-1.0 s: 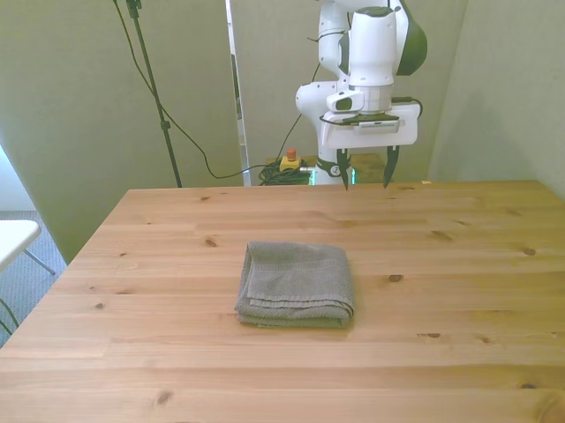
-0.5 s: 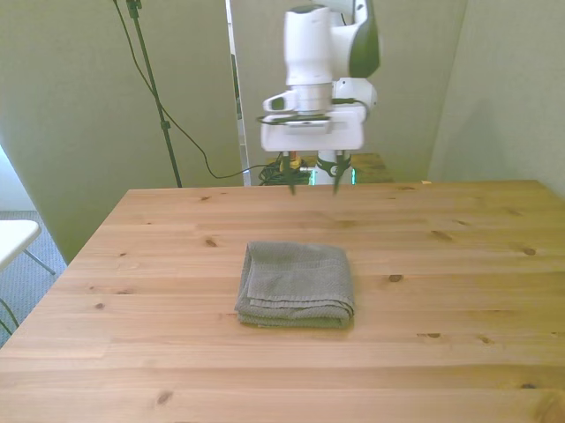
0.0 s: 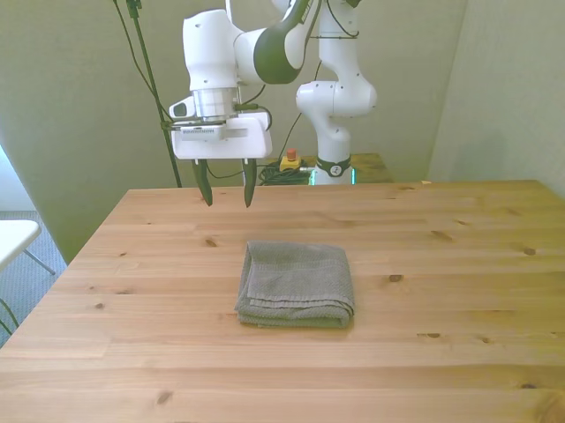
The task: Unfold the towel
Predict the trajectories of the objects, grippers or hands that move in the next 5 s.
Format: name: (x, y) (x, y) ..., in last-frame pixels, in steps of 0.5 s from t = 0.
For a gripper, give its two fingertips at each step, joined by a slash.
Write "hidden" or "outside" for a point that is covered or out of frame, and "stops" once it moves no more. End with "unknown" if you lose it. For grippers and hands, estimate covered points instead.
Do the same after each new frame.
gray towel: (296, 285) (296, 285) (296, 285) (296, 285) (296, 285) (296, 285) (300, 280) (314, 279) (335, 283) (355, 288) (358, 289)
gripper: (212, 202)/(246, 203) (224, 233)/(256, 227) (235, 247)/(266, 235) (243, 250)/(274, 237) (250, 248)/(268, 239) (258, 244)/(261, 242) (266, 230)/(266, 230) (337, 205)/(337, 205) (416, 205)/(416, 205) (431, 210)/(431, 210) (434, 207)/(440, 197)

